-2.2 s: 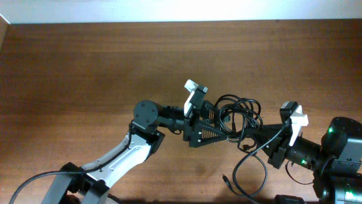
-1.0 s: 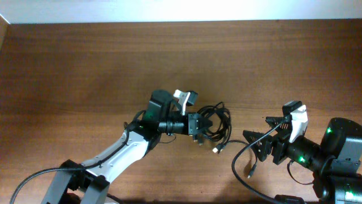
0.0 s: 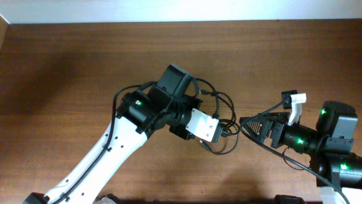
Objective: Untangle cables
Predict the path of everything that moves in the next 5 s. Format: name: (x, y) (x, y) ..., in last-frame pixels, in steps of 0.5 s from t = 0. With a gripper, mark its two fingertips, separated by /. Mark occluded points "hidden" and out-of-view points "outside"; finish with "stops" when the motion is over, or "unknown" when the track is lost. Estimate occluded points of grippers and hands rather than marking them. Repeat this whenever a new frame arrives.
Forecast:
tangled black cable bundle: (219, 119) (225, 121) (231, 124) (232, 124) (232, 119) (233, 125) (240, 127) (247, 129) (257, 132) (262, 138) (235, 139)
robot's left gripper: (208, 123)/(208, 124) (233, 134)/(232, 135) (221, 113)/(221, 115) (211, 112)/(211, 114) (215, 114)/(215, 115) (217, 118)/(217, 120) (234, 124)/(234, 126) (239, 129)/(239, 130) (243, 142)/(243, 143) (243, 149)/(243, 150) (205, 146)/(205, 147)
robot's right gripper: (241, 119)/(257, 115) (250, 117)/(253, 117) (250, 118)/(251, 118) (247, 116)/(262, 116) (246, 121)/(263, 112) (243, 127)/(257, 112) (243, 125)/(257, 111) (258, 114)/(277, 111) (279, 101)/(305, 103) (308, 100)/(342, 111) (315, 100)/(352, 113)

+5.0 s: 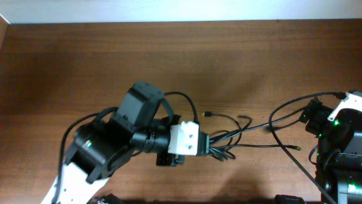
tangled black cable bundle: (235, 139) (222, 143) (213, 122) (213, 111) (228, 115) (239, 118) (242, 115) (243, 115) (241, 118) (240, 122) (240, 124)
robot's left gripper: (205, 146)/(205, 147) (206, 142)/(205, 143) (202, 122)/(202, 124) (190, 97)/(191, 98) (219, 107)/(220, 108) (232, 121)/(233, 122) (235, 114)/(236, 117) (220, 96)/(229, 116) (219, 93)/(231, 121) (225, 91)/(238, 113) (236, 96)/(245, 114)
robot's right gripper: (315, 100)/(352, 113) (303, 98)/(340, 108) (258, 108)/(286, 101) (245, 119)/(265, 106) (240, 133)/(252, 111) (243, 127)/(254, 110) (248, 120)/(248, 120) (254, 114)/(254, 114) (249, 119)/(250, 119) (248, 125)/(248, 124) (247, 127)/(247, 126)

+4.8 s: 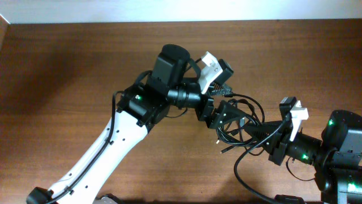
tangled black cable bundle: (240, 123) (239, 125) (238, 127) (241, 126) (245, 125) (250, 122) (255, 116) (248, 116) (243, 117) (244, 119) (238, 114)
robot's left gripper: (232, 91)/(244, 115) (238, 101)/(242, 108) (229, 110)/(231, 112) (229, 122)/(230, 123) (227, 129)/(227, 129) (222, 135)/(222, 135) (213, 116)/(218, 131) (215, 99)/(219, 129) (220, 106)/(218, 134) (220, 123)/(219, 125) (217, 120)/(217, 122)
robot's right gripper: (247, 126)/(247, 126) (246, 127)/(247, 127) (247, 123)/(247, 123) (250, 115)/(250, 115) (257, 106)/(257, 106) (260, 104)/(261, 104) (267, 100)/(267, 100) (255, 100)/(255, 100) (251, 102)/(251, 102) (251, 102)/(251, 102) (244, 98)/(252, 97)

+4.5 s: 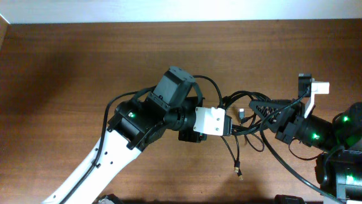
tangled black cable bundle: (244, 119) (238, 114) (232, 110) (239, 108) (253, 110) (263, 111) (257, 112) (251, 113) (244, 115) (237, 121) (238, 123)
robot's left gripper: (220, 123)/(219, 125) (217, 120)/(217, 122) (207, 108)/(208, 110) (226, 110)/(226, 111) (240, 116)/(240, 118) (241, 118)/(242, 119) (220, 97)/(221, 98) (211, 96)/(212, 96) (203, 103)/(204, 126) (216, 87)/(221, 120) (229, 105)/(229, 105)
robot's right gripper: (251, 102)/(251, 102) (244, 98)/(252, 97) (261, 113)/(283, 123) (246, 121)/(259, 117) (252, 115)/(259, 113) (256, 113)/(256, 113) (252, 115)/(252, 115) (249, 119)/(249, 119) (245, 130)/(246, 130) (242, 139)/(242, 139) (241, 140)/(241, 139)

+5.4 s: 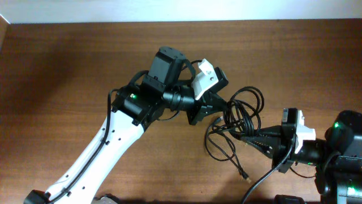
tangled black cable bundle: (238, 121) (236, 124) (236, 120) (237, 116) (236, 119) (235, 122) (236, 114) (245, 110) (255, 111) stops
robot's left gripper: (227, 106)/(227, 106) (223, 119)/(223, 119) (224, 111)/(224, 111) (218, 106)/(218, 106) (224, 82)/(230, 118) (231, 92)/(233, 106) (235, 93)/(235, 93) (223, 74)/(223, 74) (242, 91)/(242, 91) (247, 97)/(247, 97) (254, 98)/(255, 98)
robot's right gripper: (243, 134)/(243, 134) (244, 128)/(244, 128) (245, 126)/(245, 125) (246, 124)/(246, 124) (245, 126)/(245, 126) (244, 133)/(244, 133) (243, 146)/(245, 123) (244, 122)/(259, 106) (260, 104)/(284, 104) (273, 102)/(301, 107) (271, 102)/(299, 106)

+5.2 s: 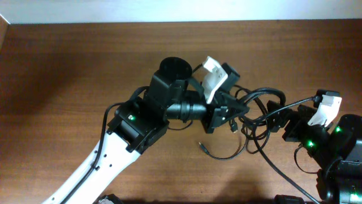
tangled black cable bundle: (256, 116) (240, 137) (240, 137) (240, 137) (240, 137) (240, 135) (239, 133) (239, 130) (236, 117) (233, 105) (231, 103)
robot's left gripper: (246, 107)/(247, 109) (229, 98)/(242, 117) (167, 82)/(197, 97) (153, 84)/(184, 96) (154, 85)/(184, 97) (154, 85)/(184, 97) (154, 85)/(184, 97) (157, 86)/(186, 98) (195, 88)/(219, 105) (210, 97)/(222, 108) (200, 92)/(217, 107)
robot's right gripper: (270, 103)/(298, 106) (275, 103)/(292, 105) (252, 117)/(275, 124) (227, 120)/(243, 127) (230, 119)/(246, 126) (225, 120)/(240, 127) (230, 125)/(240, 129) (227, 116)/(228, 116) (239, 94)/(239, 94) (231, 100)/(231, 99) (230, 102)/(230, 102)

